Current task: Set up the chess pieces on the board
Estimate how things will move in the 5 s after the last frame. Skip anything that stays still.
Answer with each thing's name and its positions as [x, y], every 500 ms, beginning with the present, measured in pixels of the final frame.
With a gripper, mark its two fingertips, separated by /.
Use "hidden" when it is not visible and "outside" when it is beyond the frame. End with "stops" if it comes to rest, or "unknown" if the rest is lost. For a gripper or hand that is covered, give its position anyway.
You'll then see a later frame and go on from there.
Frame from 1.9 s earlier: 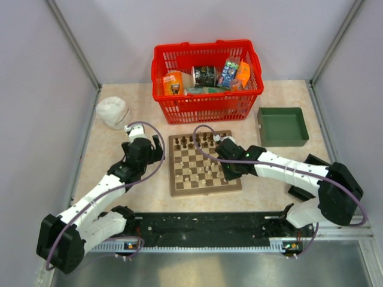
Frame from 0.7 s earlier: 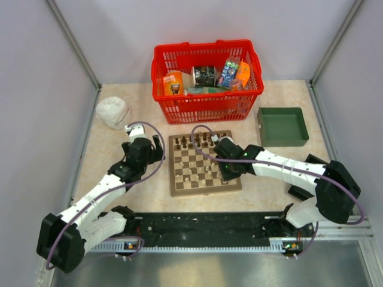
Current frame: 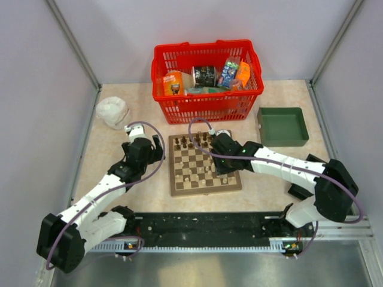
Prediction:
robot's right gripper: [217, 171]/[223, 169] [216, 172]/[222, 170] [215, 171]/[220, 170] [215, 172]/[220, 170] [216, 172]/[220, 171] [216, 173]/[219, 171] [217, 174]/[219, 173] [216, 177]/[219, 177] stops

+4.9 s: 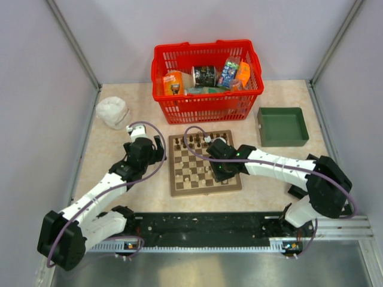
white chess piece: [209, 173] [209, 173] hidden hidden hidden [209, 173] [210, 178] [210, 180] stops
robot's right gripper: [216, 179]/[220, 178] [212, 175]/[218, 173] [207, 171]/[214, 168] [207, 171]/[213, 169] [207, 171]/[212, 170] [208, 172]/[210, 171] [209, 174]/[212, 173] [210, 177]/[212, 176] stops

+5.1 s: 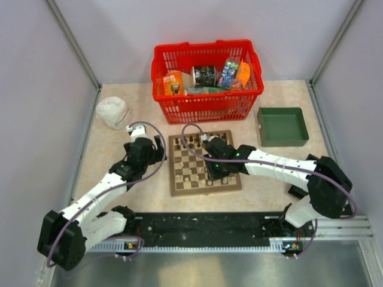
robot's right gripper: [209, 178]/[213, 176] [206, 172]/[210, 171] [205, 174]/[210, 172] [208, 177]/[212, 176] [207, 179]/[211, 178] [208, 180]/[211, 178] [209, 180]/[211, 179] [208, 180]/[211, 179] [208, 180]/[212, 178] [203, 177]/[208, 175] [201, 180]/[206, 177]

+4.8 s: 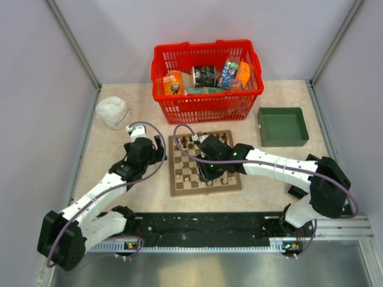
robot's left gripper: [143, 155]/[163, 150] [143, 155]/[163, 150] [143, 155]/[163, 150] [143, 155]/[163, 150] [143, 155]/[163, 150] [143, 155]/[163, 150] [145, 154]/[165, 151] [169, 156]/[186, 160] [178, 167]/[190, 171] [189, 171]/[197, 174] [194, 173]/[200, 175]
robot's right gripper: [201, 179]/[206, 177] [201, 181]/[206, 178] [201, 182]/[204, 180] [201, 182]/[204, 180] [200, 180]/[203, 178] [200, 180]/[203, 178] [200, 177]/[204, 175] [209, 155]/[215, 154] [220, 152]/[226, 152] stops

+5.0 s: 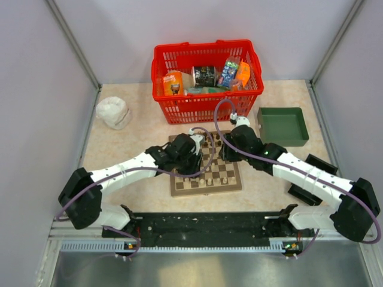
robot's left gripper: [194, 173]/[200, 175] [194, 173]/[200, 176] [194, 175]/[200, 177] [197, 175]/[199, 176] [195, 175]/[197, 176] [195, 176]/[197, 176] [193, 176]/[194, 177] [193, 179]/[194, 179] [191, 178]/[196, 180] [189, 171]/[197, 174] [181, 173]/[189, 176]

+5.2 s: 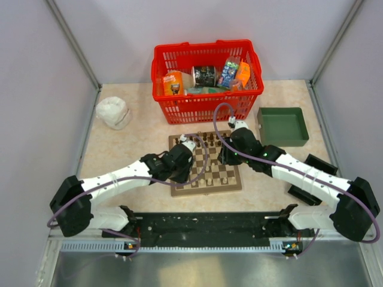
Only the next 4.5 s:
robot's left gripper: [181, 176]/[188, 179] [183, 176]/[189, 179] [185, 178]/[188, 180] [186, 179]/[188, 180] [184, 181]/[185, 182] [183, 182]/[187, 183] [179, 176]/[189, 180] [170, 166]/[181, 169] [173, 172]/[181, 174] [174, 174]/[181, 176]

